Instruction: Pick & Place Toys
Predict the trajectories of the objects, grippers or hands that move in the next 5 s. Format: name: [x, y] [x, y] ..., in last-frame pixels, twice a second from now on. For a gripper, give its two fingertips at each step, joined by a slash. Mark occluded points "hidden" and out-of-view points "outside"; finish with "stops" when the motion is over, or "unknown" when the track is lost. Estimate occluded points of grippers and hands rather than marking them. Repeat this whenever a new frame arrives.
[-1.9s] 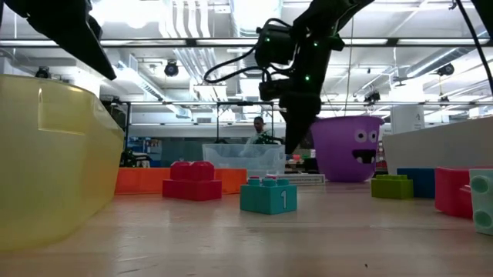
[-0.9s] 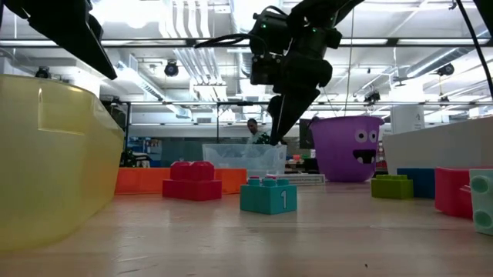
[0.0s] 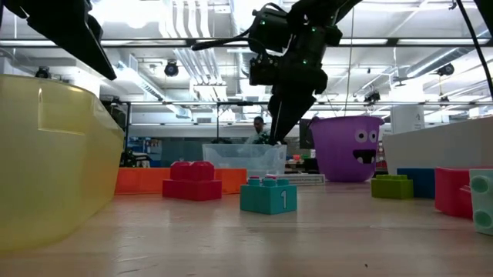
small white printed box: [297, 179] [297, 179] [297, 179] [298, 179] [300, 179] [302, 179] [301, 174] [280, 126] [259, 102] [259, 126] [259, 135]
robot's left gripper: [116, 79]/[110, 73] [115, 79]/[109, 73] [115, 79]/[109, 73] [115, 79]/[109, 72] [116, 79]/[108, 72] [115, 79]/[108, 72] [115, 79]/[107, 72] [108, 87]/[98, 80] [118, 82]/[104, 74] stops
robot's right gripper: [277, 138]/[271, 144] [280, 148]/[270, 145] [285, 157]/[277, 153] [286, 171]/[279, 165] [291, 191]/[285, 186] [290, 188]/[286, 186] [284, 177]/[282, 178] [264, 119]/[264, 126] [243, 96]/[249, 104] [244, 121]/[249, 127] [240, 126]/[248, 130]

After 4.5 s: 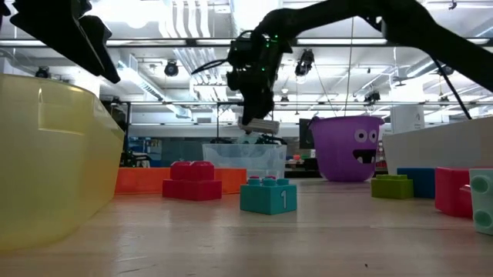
small white printed box: [259, 125] [259, 134] [260, 143] [260, 152] [260, 153] [259, 153] [258, 154] [261, 161] [264, 170] [263, 172] [263, 174]
robot's right gripper: [244, 121]/[249, 127] [240, 125]/[247, 130] [241, 136]/[249, 138] [247, 148]/[254, 151] [245, 146]/[250, 152] [247, 149]/[255, 153] [243, 152]/[253, 156] [245, 161]/[253, 164] [248, 171]/[257, 173] [244, 170]/[253, 173] [244, 169]/[253, 173]

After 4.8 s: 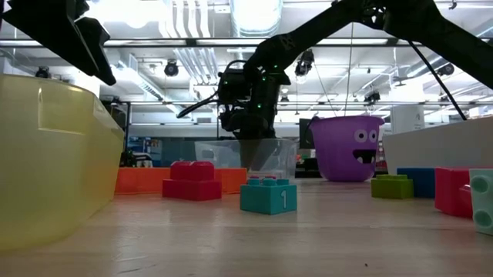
dark blue toy block: [424, 183] [424, 183] [424, 183] [424, 183] [424, 183] [424, 183] [424, 183] [424, 183] [423, 183] [416, 180] [403, 159]
lime green toy block: [392, 187] [392, 187] [392, 187] [392, 187] [392, 187] [392, 187] [392, 187] [392, 187] [391, 187] [387, 188] [382, 189]
robot's left gripper: [114, 84]/[97, 74] [114, 84]/[97, 74] [114, 84]/[97, 74] [114, 84]/[97, 74] [127, 82]/[117, 69] [132, 84]/[123, 72] [132, 84]/[123, 72] [132, 84]/[123, 73] [131, 84]/[123, 72] [131, 85]/[122, 72] [138, 78]/[129, 62]
robot's right gripper: [244, 169]/[253, 173] [245, 168]/[254, 172] [240, 146]/[248, 151] [241, 102]/[251, 111] [256, 52]/[266, 81] [363, 118]/[359, 130] [396, 134]/[402, 143] [435, 169]/[438, 165] [434, 185]/[436, 182] [430, 187]/[431, 185] [419, 173]/[420, 172]

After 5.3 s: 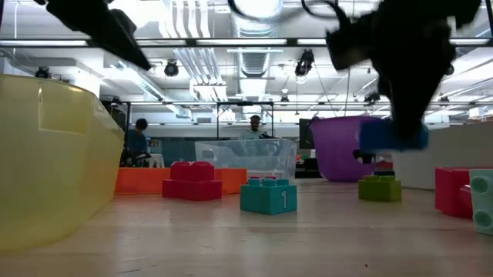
dark blue toy block: [394, 135] [280, 20] hidden hidden hidden hidden hidden hidden [137, 22] [35, 50] hidden
robot's left gripper: [150, 68]/[136, 54] outside outside outside outside outside outside outside [126, 11]/[124, 10] [28, 44]/[26, 42] outside
robot's right gripper: [404, 142]/[403, 144] [288, 17]/[289, 36] outside outside outside outside outside outside outside/[221, 23] [236, 31]/[251, 73] [251, 85]/[266, 107]

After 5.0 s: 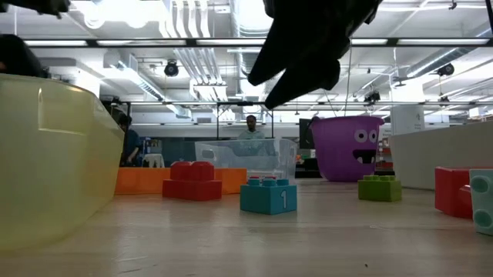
translucent yellow tub: [52, 159] [52, 159] [55, 159] [59, 158] stops

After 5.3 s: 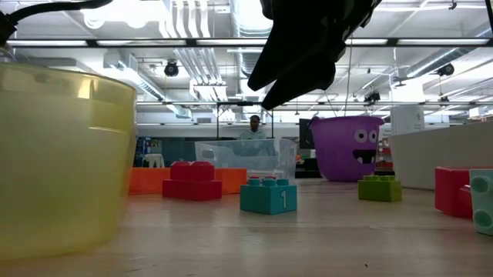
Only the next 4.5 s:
robot's left gripper: outside outside outside outside outside outside outside outside outside [41, 90]/[28, 88]

